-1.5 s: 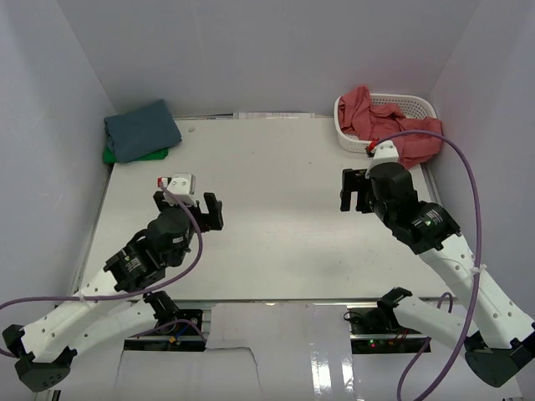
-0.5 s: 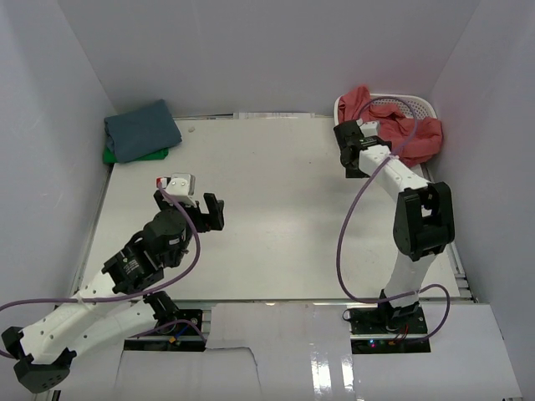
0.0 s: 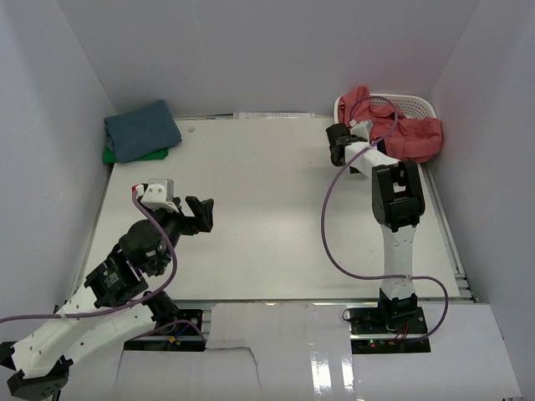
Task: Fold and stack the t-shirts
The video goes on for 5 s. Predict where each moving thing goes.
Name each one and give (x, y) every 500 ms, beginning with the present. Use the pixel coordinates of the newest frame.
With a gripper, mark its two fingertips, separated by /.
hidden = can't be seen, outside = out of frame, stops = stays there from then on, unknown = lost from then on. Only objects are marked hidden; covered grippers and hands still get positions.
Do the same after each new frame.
red t-shirt: (390, 129) (390, 128) (390, 128) (390, 128) (375, 123) (355, 117) (340, 149) (330, 198) (324, 208) (323, 205) (322, 199)
robot's left gripper: (182, 197)/(212, 198) (181, 197)/(211, 199) (181, 197)/(211, 199) (182, 197)/(212, 199) (183, 197)/(214, 199) (185, 198)/(216, 200) (189, 198)/(219, 200) (214, 196)/(243, 202) (248, 195)/(272, 213) (280, 198)/(300, 219) (281, 208)/(303, 227)
robot's right gripper: (373, 170)/(393, 167) (381, 159)/(401, 158) (388, 149)/(397, 149) (394, 151)/(394, 151) (401, 105)/(401, 105) (375, 58)/(375, 58) (347, 90)/(347, 90) (313, 173)/(313, 173) (295, 167)/(295, 167) (288, 163)/(288, 163) (280, 149)/(280, 149)

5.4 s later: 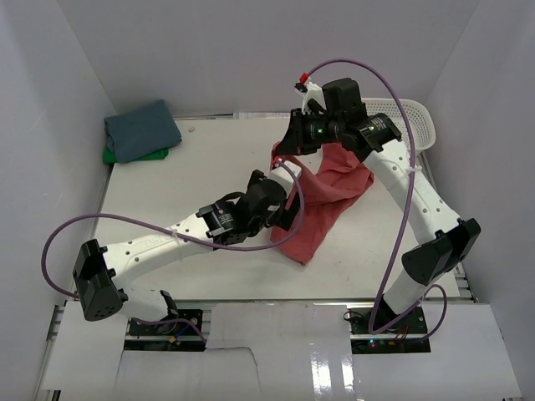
red t-shirt: (318, 197) (318, 197) (266, 198) (253, 207) (240, 217) (239, 220) stops
robot's left gripper: (267, 195)/(292, 209) (276, 194)/(276, 194) (214, 150)/(214, 150) (213, 160)/(213, 160) (189, 168)/(189, 168) (197, 169)/(197, 169) (199, 174)/(199, 174) (199, 176)/(199, 176) (199, 177)/(199, 177) (199, 177)/(199, 177) (207, 184)/(207, 184)
robot's right gripper: (276, 151)/(276, 151) (276, 153)/(277, 152) (269, 147)/(286, 143) (255, 150)/(271, 148) (316, 160)/(331, 166) (304, 142)/(321, 145) (288, 174)/(306, 171) (269, 187)/(286, 182) (266, 198)/(281, 195) (263, 206)/(272, 205) (260, 201)/(260, 201)

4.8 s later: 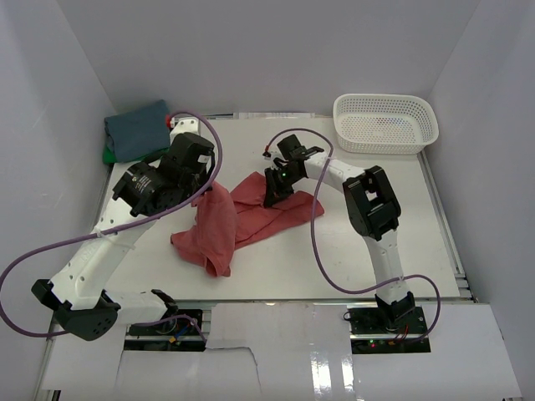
red t-shirt: (238, 221) (246, 224) (258, 235) (266, 245) stops
robot's left gripper: (200, 179)/(200, 179) (244, 227)/(244, 227) (320, 259)/(320, 259) (314, 251)/(334, 263) (240, 195)/(262, 194) (197, 189)/(215, 179) (204, 196)/(220, 185) (203, 206)/(218, 194) (199, 203)/(215, 191) stops
robot's right gripper: (265, 206)/(265, 206) (241, 185)/(241, 185) (224, 182)/(224, 182) (233, 163)/(236, 167) (285, 160)/(300, 162) (300, 235)/(320, 228) (308, 275)/(327, 265) (325, 287)/(343, 283) (328, 307)/(344, 306) (331, 306)/(339, 306) (337, 296)/(337, 296)

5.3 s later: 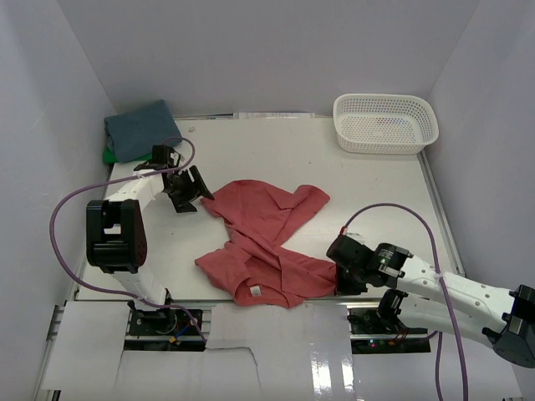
red t-shirt: (267, 244) (267, 243) (267, 243) (266, 243) (265, 240) (262, 222) (261, 199) (264, 179) (277, 164) (298, 177) (321, 219)
robot's left gripper: (197, 209)/(213, 198) (197, 209)/(209, 200) (197, 202)/(208, 193) (202, 202)/(206, 199) (202, 193)/(202, 193) (181, 148)/(181, 148) (154, 130)/(154, 130) (140, 126)/(140, 126) (134, 139)/(134, 139) (132, 147)/(132, 147) (115, 136)/(115, 136)
robot's right gripper: (337, 293)/(337, 293) (336, 289)/(336, 289) (336, 289)/(336, 289) (336, 289)/(336, 289) (335, 261)/(335, 261) (329, 197)/(329, 197) (331, 145)/(331, 145) (340, 102)/(340, 102) (396, 72)/(396, 72) (433, 102)/(433, 102) outside

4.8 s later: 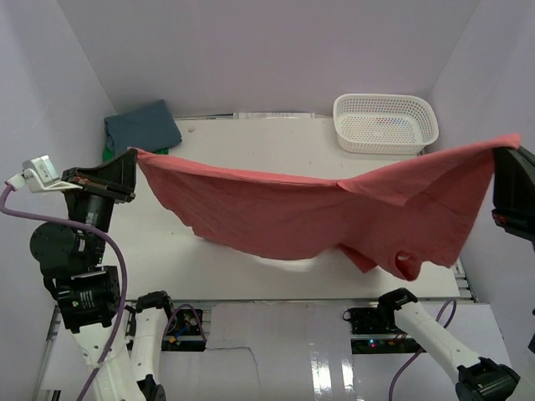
red t-shirt: (324, 208) (312, 244) (296, 238) (308, 235) (308, 253) (282, 254) (272, 247) (269, 240) (264, 231) (263, 223) (263, 218)
robot's left gripper: (131, 146)/(131, 146) (98, 144)/(98, 144) (104, 156)/(104, 156) (84, 159)/(84, 159) (70, 164)/(70, 164) (134, 175)/(134, 175) (164, 185)/(164, 185) (173, 167)/(173, 167) (178, 159)/(178, 159) (178, 150)/(178, 150) (179, 151)/(179, 151)
robot's right gripper: (500, 130)/(500, 130) outside (483, 133)/(483, 133) (518, 149)/(518, 149) outside (400, 121)/(400, 121) (349, 138)/(349, 138) (331, 133)/(331, 133) (321, 129)/(321, 129) (318, 117)/(318, 117) (317, 118)/(317, 118)

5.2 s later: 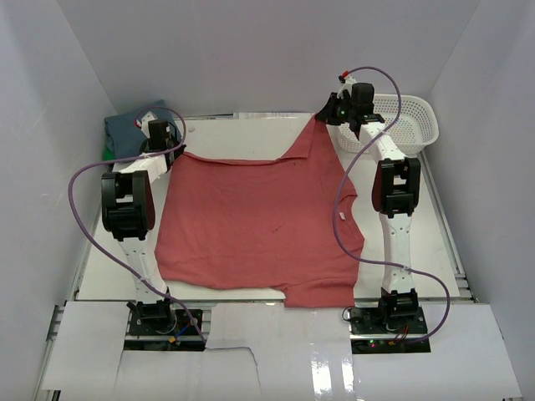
red t-shirt: (263, 217) (262, 215) (261, 214) (261, 214) (261, 215) (261, 216) (261, 218) (261, 220) (260, 224) (260, 230) (260, 233)
robot's left gripper: (179, 147)/(179, 147) (177, 146)/(177, 146) (178, 151)/(178, 151) (175, 152)/(175, 152) (172, 154)/(172, 154) (169, 154)/(169, 154) (168, 153)/(168, 153) (166, 155)/(166, 155) (165, 160)/(165, 160) (166, 173)/(166, 173) (165, 181)/(165, 181)
robot's right gripper: (318, 116)/(318, 116) (319, 111)/(319, 111) (318, 122)/(318, 122) (319, 115)/(319, 115) (322, 128)/(322, 128) (324, 135)/(324, 135) (326, 136)/(326, 136) (327, 140)/(327, 140) (328, 153)/(328, 153) (329, 171)/(329, 171) (333, 185)/(333, 185)

